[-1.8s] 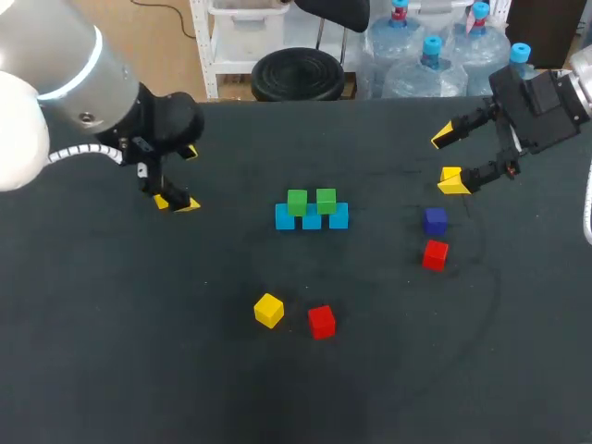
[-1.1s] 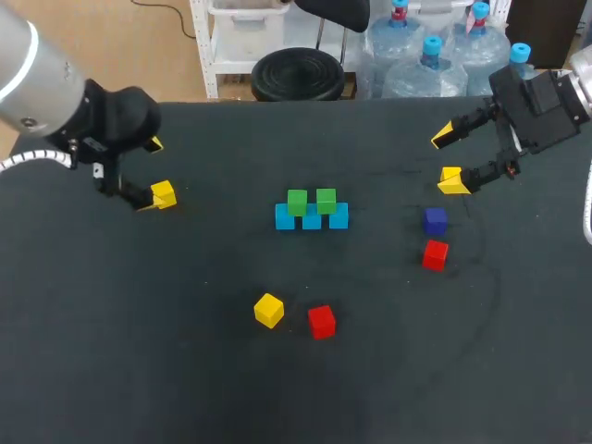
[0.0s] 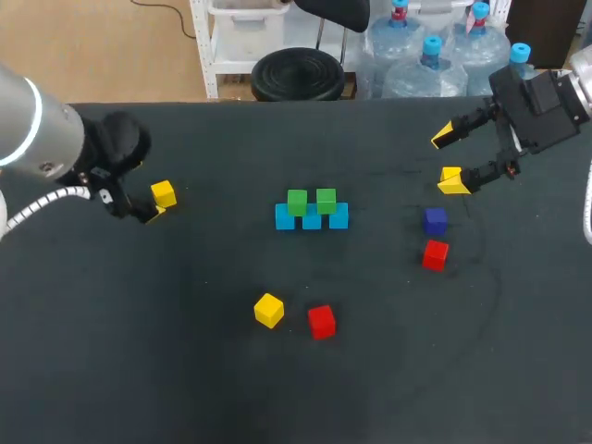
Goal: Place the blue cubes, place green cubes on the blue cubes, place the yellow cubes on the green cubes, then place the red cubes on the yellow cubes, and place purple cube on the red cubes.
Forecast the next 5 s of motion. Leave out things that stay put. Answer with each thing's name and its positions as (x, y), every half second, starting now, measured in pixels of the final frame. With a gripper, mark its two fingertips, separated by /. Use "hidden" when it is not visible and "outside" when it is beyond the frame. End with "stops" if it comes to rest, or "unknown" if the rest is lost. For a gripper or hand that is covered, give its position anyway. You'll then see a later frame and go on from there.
yellow cube: (164, 194) (164, 194) (164, 194) (164, 194) (164, 194) (166, 192) (174, 183) (184, 160) (235, 157) (280, 163) (300, 172)
robot's left gripper: (136, 166)/(157, 211) (132, 166)/(154, 207) (137, 165)/(158, 205) (146, 178)/(160, 206) (153, 181)/(162, 202) (159, 185)/(165, 198) (168, 177)/(174, 191) (177, 150)/(179, 165) (234, 147)/(235, 163) (279, 155)/(279, 170) (297, 161)/(298, 176)

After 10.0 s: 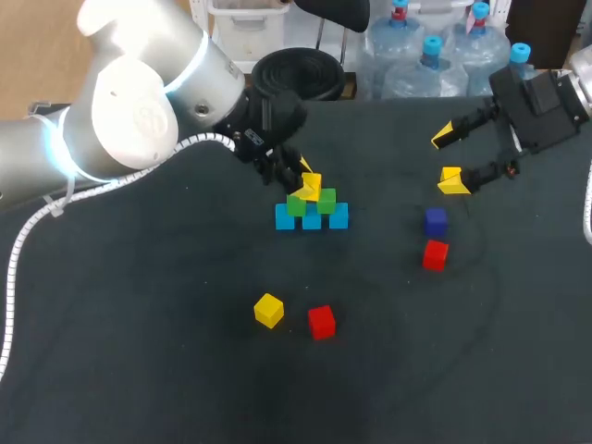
robot's left gripper: (307, 176)/(308, 193) (307, 177)/(308, 193) (307, 177)/(308, 192) (305, 176)/(307, 193) (295, 154)/(294, 195) (256, 157)/(243, 205) (247, 202)/(222, 252) (256, 253)/(222, 301) (270, 266)/(236, 314) (273, 273)/(241, 321) (281, 281)/(250, 328)

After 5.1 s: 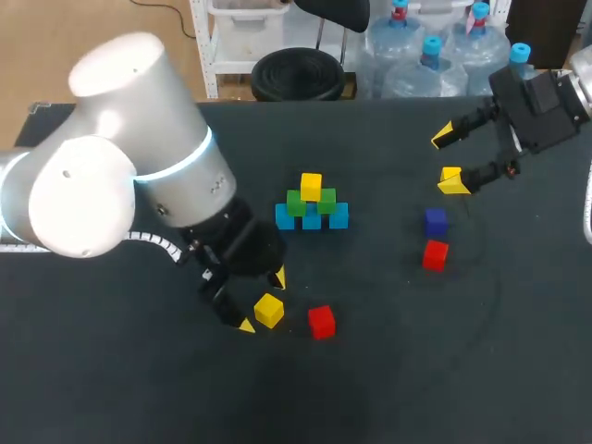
yellow cube: (269, 311) (268, 310) (268, 310) (266, 292) (261, 248) (257, 203) (261, 176) (278, 173) (285, 175) (287, 179) (289, 183)
robot's left gripper: (280, 286)/(251, 327) (279, 293)/(253, 327) (277, 299)/(262, 318) (273, 291)/(261, 306) (257, 226)/(251, 242) (245, 179)/(242, 196) (258, 165)/(257, 180) (278, 164)/(276, 178) (284, 167)/(283, 181) (287, 173)/(286, 186) (288, 176)/(287, 189)

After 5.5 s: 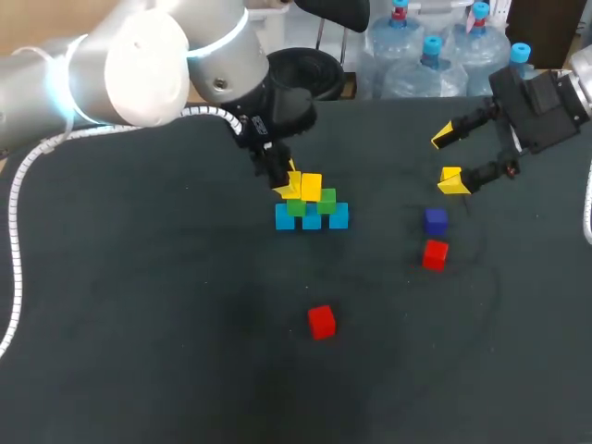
robot's left gripper: (291, 177)/(289, 191) (290, 178)/(289, 192) (288, 179)/(287, 192) (290, 179)/(289, 192) (290, 179)/(289, 192) (289, 179)/(288, 192) (289, 179)/(288, 192) (290, 179)/(289, 192) (290, 176)/(288, 194) (292, 148)/(288, 187) (253, 105)/(249, 150)

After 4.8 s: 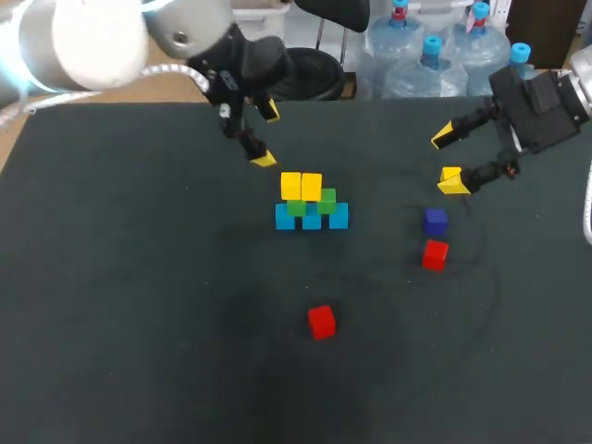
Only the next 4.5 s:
robot's left gripper: (274, 120)/(270, 162) (213, 104)/(211, 153) (170, 119)/(173, 172) (159, 119)/(169, 177) stops
robot's right gripper: (441, 187)/(436, 146) (441, 187)/(436, 146) (441, 187)/(436, 146) (441, 187)/(436, 146) (457, 191)/(450, 147) (494, 190)/(483, 145) (477, 183)/(471, 141) (466, 192)/(466, 151) (464, 196)/(465, 157) (456, 191)/(455, 162)

